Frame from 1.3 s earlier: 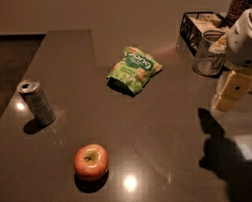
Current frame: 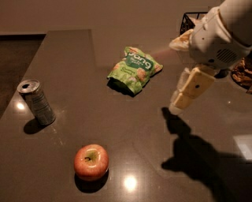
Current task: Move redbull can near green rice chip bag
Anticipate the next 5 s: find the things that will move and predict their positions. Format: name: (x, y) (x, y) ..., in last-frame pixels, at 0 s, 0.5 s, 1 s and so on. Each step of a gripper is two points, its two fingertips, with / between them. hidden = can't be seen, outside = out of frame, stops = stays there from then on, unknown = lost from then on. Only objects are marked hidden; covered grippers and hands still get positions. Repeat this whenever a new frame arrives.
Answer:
redbull can: (37, 103) (37, 103) (37, 103) (37, 103) (37, 103) (37, 103) (37, 102) (44, 96) (68, 85) (89, 78) (100, 75)
robot gripper: (174, 112)/(170, 45) (135, 114)/(137, 48) (95, 115)/(105, 50) (61, 117)/(75, 53) (37, 121)/(52, 58) (23, 119)/(38, 69) (22, 111)/(33, 81) (34, 99)/(42, 84) (58, 87)/(65, 73) (81, 79)/(86, 65) (92, 76)/(98, 62)

